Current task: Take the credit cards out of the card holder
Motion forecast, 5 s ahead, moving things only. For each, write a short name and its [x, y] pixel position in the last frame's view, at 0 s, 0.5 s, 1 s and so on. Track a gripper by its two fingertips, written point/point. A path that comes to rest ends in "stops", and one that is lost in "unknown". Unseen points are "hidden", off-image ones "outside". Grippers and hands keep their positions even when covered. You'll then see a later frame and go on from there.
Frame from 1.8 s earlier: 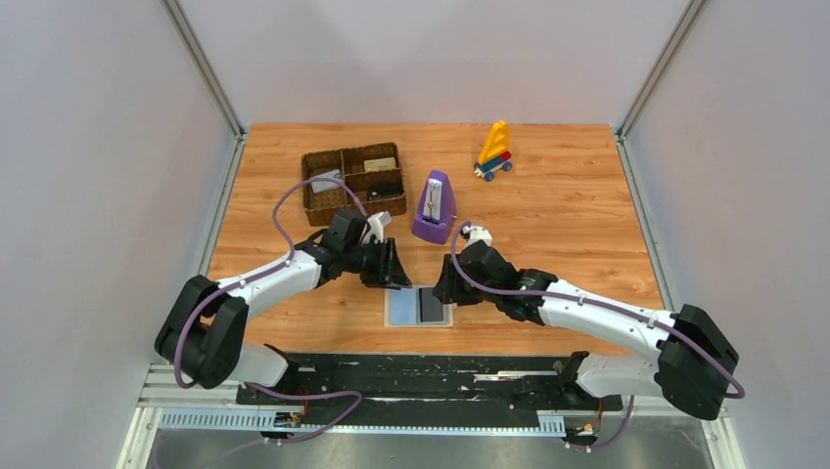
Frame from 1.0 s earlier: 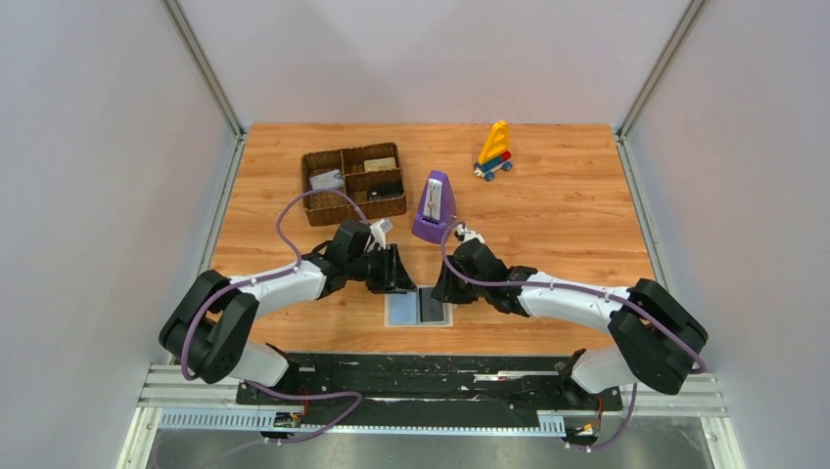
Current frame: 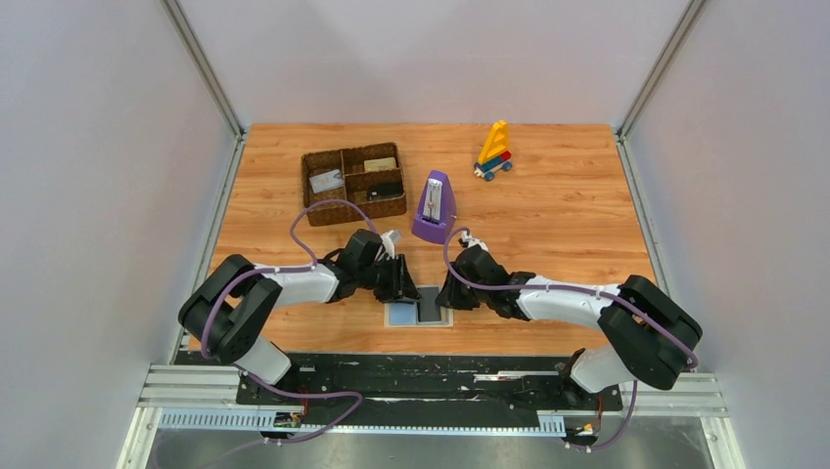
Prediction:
black credit card: [431, 304] [429, 304] [427, 304] [424, 304] [422, 304] [421, 304] [421, 304] [421, 304] [421, 304] [421, 304] [414, 299]
robot's left gripper: [415, 301]/[423, 299] [418, 301]/[422, 300] [417, 301]/[417, 301] [412, 302]/[412, 302] [412, 302]/[412, 302] [410, 302]/[412, 302] [406, 302]/[415, 300] [410, 303]/[417, 300] [413, 302]/[415, 301] [414, 300]/[414, 300] [400, 292]/[400, 292]

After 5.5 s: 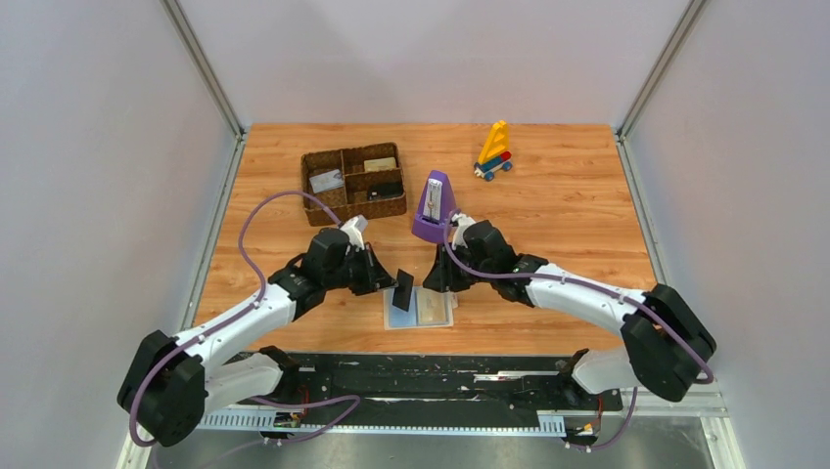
black credit card: [403, 290] [405, 289] [408, 284] hidden hidden hidden [425, 271] [420, 301] [418, 304] stops
robot's left gripper: [397, 283]/[397, 283] [398, 282]/[398, 282] [401, 278]/[401, 278] [401, 275]/[401, 275] [389, 280]/[400, 270] [387, 267]/[403, 264] [399, 266]/[413, 270] [414, 275]/[421, 282] [418, 276]/[424, 282] stops
robot's right gripper: [425, 283]/[432, 282] [414, 294]/[426, 274] [403, 307]/[416, 281] [414, 290]/[415, 290] [419, 284]/[419, 284] [422, 277]/[422, 277] [436, 276]/[436, 276] [431, 301]/[431, 301] stops

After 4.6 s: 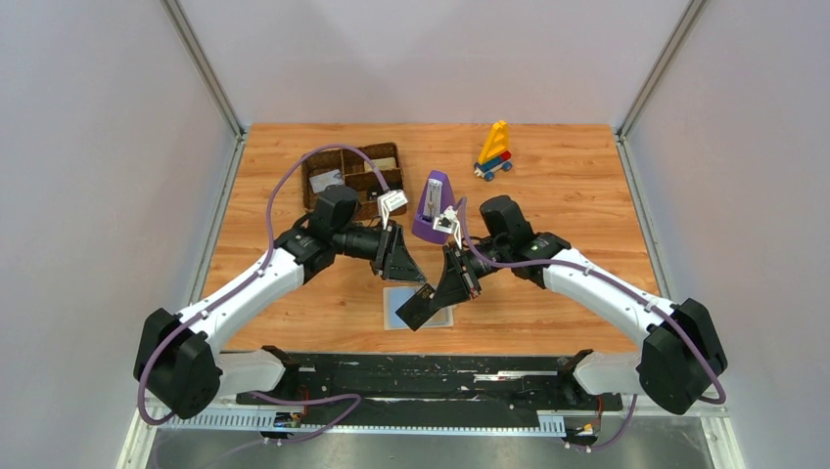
black credit card: [418, 307] [416, 307] [415, 307] [417, 292] [420, 272] [423, 257] [425, 267] [427, 278] [427, 289] [423, 301] [418, 295]
robot's left gripper: [421, 275]/[427, 281] [423, 277]/[427, 283] [425, 283]/[426, 284] [426, 277]/[426, 277] [417, 251]/[417, 251] [409, 232]/[409, 232] [410, 236]/[410, 236] [401, 251]/[406, 248] [404, 263]/[413, 267] [410, 280]/[416, 282] [414, 284]/[414, 284]
robot's right gripper: [430, 306]/[430, 306] [428, 307]/[428, 307] [426, 305]/[426, 305] [429, 288]/[433, 284] [441, 275]/[448, 274] [435, 265]/[440, 266] [432, 267]/[433, 267] [436, 278]/[436, 278] [442, 297]/[442, 297] [437, 308]/[437, 308] [435, 307]/[435, 306]

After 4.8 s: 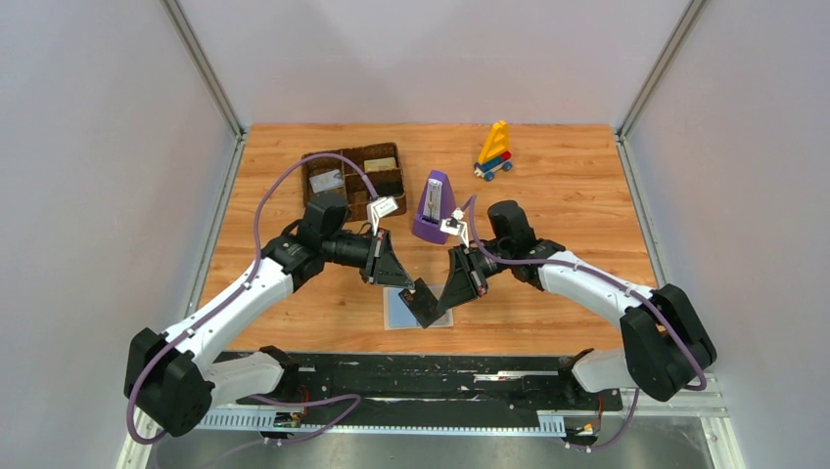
black credit card: [421, 303] [411, 279] [374, 220] [372, 190] [378, 188] stops
robot's left gripper: [414, 286]/[414, 286] [401, 263]/[401, 263] [360, 211]/[360, 211] [358, 183]/[358, 183] [366, 177]/[366, 177] [371, 179]/[371, 179] [372, 180]/[373, 179] [370, 181]/[375, 177] [368, 184]/[376, 179] [365, 184]/[375, 178] [361, 214]/[372, 210]
robot's right gripper: [436, 309]/[436, 309] [434, 302]/[435, 292] [437, 290]/[441, 276] [436, 287]/[442, 274] [433, 285]/[440, 273] [432, 284]/[439, 273] [431, 282]/[439, 272] [430, 279]/[439, 269] [429, 275]/[441, 266] [434, 262]/[457, 260] [444, 275]/[464, 280]

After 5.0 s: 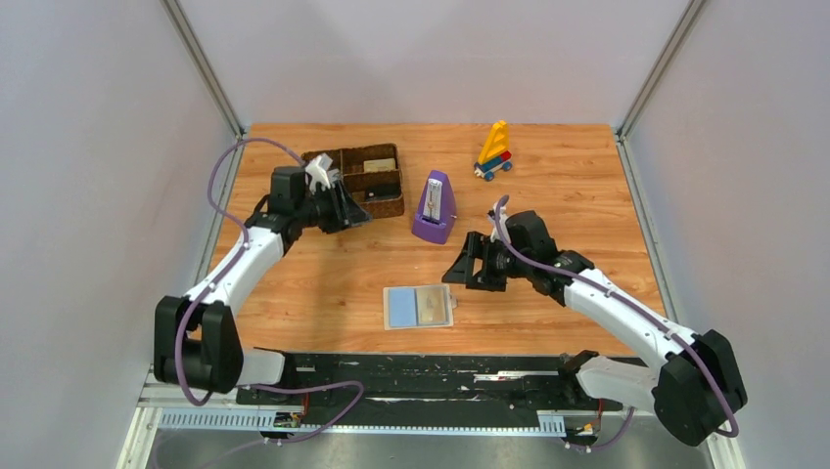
robot's left gripper: [362, 222]/[372, 218] [378, 281]/[386, 278] [390, 297]/[394, 295] [388, 305]/[391, 304] stops
robot's right gripper: [443, 279]/[463, 284] [422, 303]/[442, 306] [420, 297]/[441, 301] [419, 298]/[439, 302] [419, 296]/[439, 300] [415, 295]/[437, 299] [416, 295]/[438, 297] [419, 294]/[441, 296] [414, 296]/[434, 298] [408, 297]/[426, 298] [421, 297]/[440, 298]

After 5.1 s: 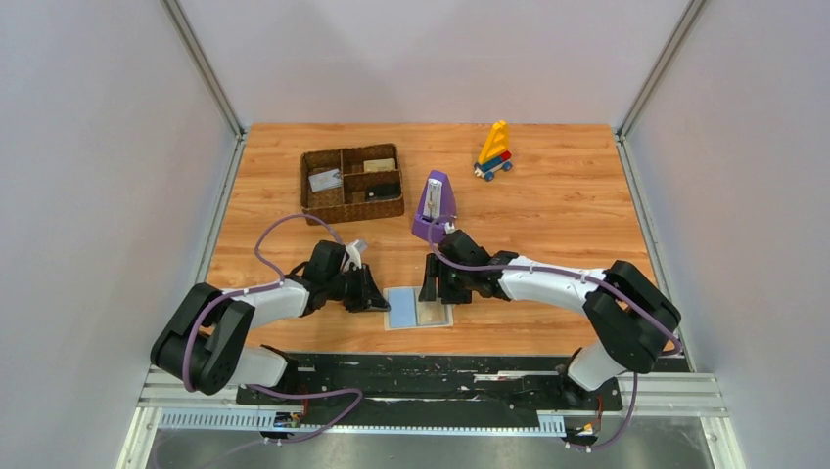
robot's right gripper: [421, 298]/[440, 300] [414, 298]/[433, 299] [415, 297]/[430, 299] [401, 291]/[413, 292] [395, 294]/[407, 296] [419, 292]/[435, 294] [422, 295]/[438, 297] [415, 295]/[431, 297] [414, 294]/[428, 296] [408, 293]/[423, 296] [409, 291]/[432, 291]

